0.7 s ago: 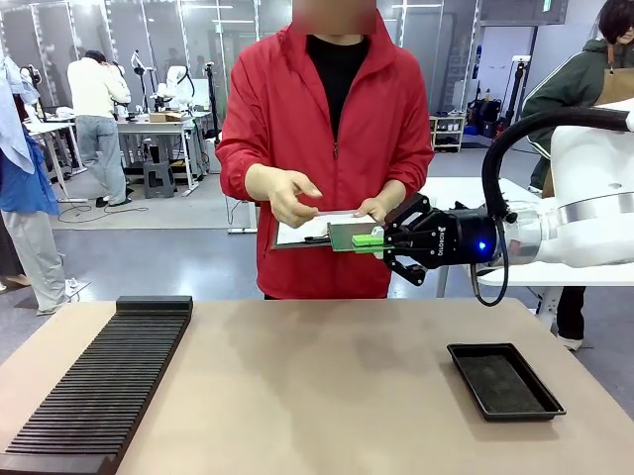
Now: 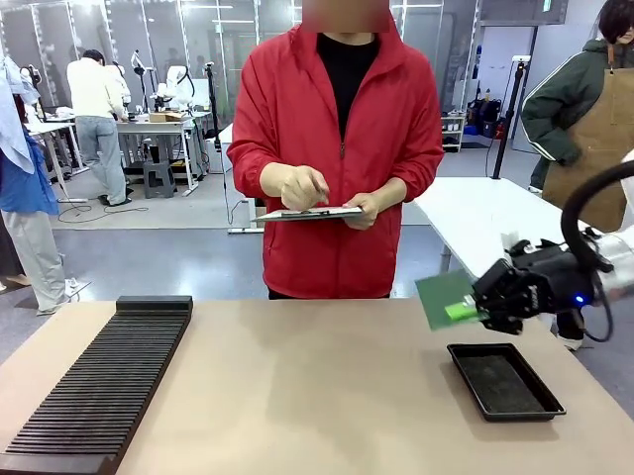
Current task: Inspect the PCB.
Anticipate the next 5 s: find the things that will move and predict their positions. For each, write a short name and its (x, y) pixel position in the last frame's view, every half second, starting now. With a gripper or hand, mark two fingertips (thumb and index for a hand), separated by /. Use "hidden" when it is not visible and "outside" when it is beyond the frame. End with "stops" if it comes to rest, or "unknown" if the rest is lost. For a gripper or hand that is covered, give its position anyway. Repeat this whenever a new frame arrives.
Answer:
green circuit board: (449, 299) (482, 331) (508, 356) (509, 357) (506, 356) (499, 363) (493, 369) (490, 373) (494, 378) stops
clipboard with white paper: (309, 214) (326, 211) (340, 208) (340, 204) (338, 206) (335, 213) (322, 215) (323, 222) (326, 224) stops
red pen: (319, 192) (327, 183) (331, 175) (320, 173) (308, 176) (297, 181) (309, 180) (297, 176) (296, 193) (313, 214) (317, 215)
hand on the left: (328, 192)/(325, 202) (334, 184)/(330, 195) (336, 175)/(332, 188) (325, 170)/(320, 185) (313, 174)/(309, 189) (302, 178)/(298, 191) (315, 178)/(311, 190) (301, 169)/(300, 183) (303, 187)/(298, 198) (324, 213)/(312, 220) (325, 215)/(313, 220)
hand on the right: (345, 206)/(345, 220) (354, 203)/(351, 217) (361, 200)/(355, 215) (360, 198)/(352, 210) (361, 199)/(353, 212) (360, 204)/(356, 219) (353, 205)/(349, 219) (354, 210)/(358, 224) (356, 210)/(361, 227) (356, 207)/(357, 225) (356, 206)/(356, 222)
robot's right gripper: (454, 320)/(453, 319) (493, 350)/(493, 349) (511, 377)/(511, 376) (511, 376)/(511, 375) (508, 374)/(508, 373) (503, 380)/(503, 379) (495, 387)/(492, 383) (499, 394)/(483, 377) (499, 395)/(475, 376) (516, 389)/(479, 366) (530, 369)/(489, 348)

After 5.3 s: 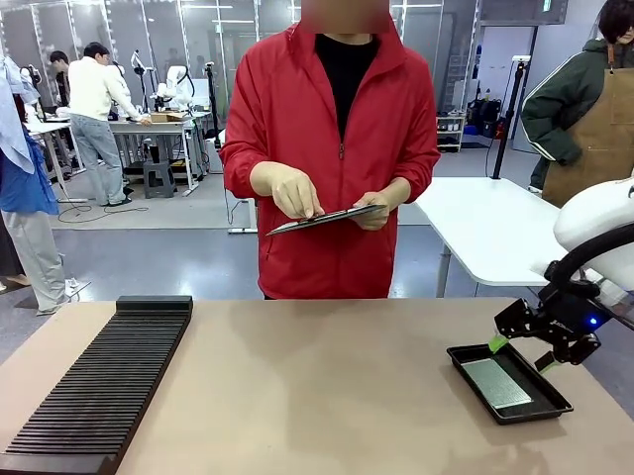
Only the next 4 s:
clipboard with white paper: (326, 219) (315, 217) (313, 220) (311, 222) (311, 224) (323, 221) (330, 217) (333, 213) (336, 210)
red pen: (314, 212) (308, 210) (306, 215) (303, 220) (304, 223) (316, 219) (323, 215) (325, 210) (328, 206)
hand on the left: (321, 212)/(309, 217) (317, 209)/(305, 212) (296, 211)/(283, 220) (276, 214)/(261, 228) (264, 214)/(248, 234) (283, 208)/(270, 229) (293, 203)/(282, 226) (296, 200)/(287, 223) (300, 198)/(292, 220)
hand on the right: (355, 205)/(352, 219) (349, 205)/(341, 217) (346, 208)/(343, 222) (343, 211)/(344, 228) (343, 213)/(347, 233) (355, 212)/(355, 233) (361, 210)/(358, 229) (362, 206)/(359, 223) (364, 203)/(360, 218)
robot's right gripper: (536, 368)/(493, 347) (537, 368)/(494, 348) (537, 368)/(494, 347) (537, 368)/(494, 347) (537, 368)/(494, 347) (537, 366)/(494, 345) (567, 342)/(545, 298) outside outside

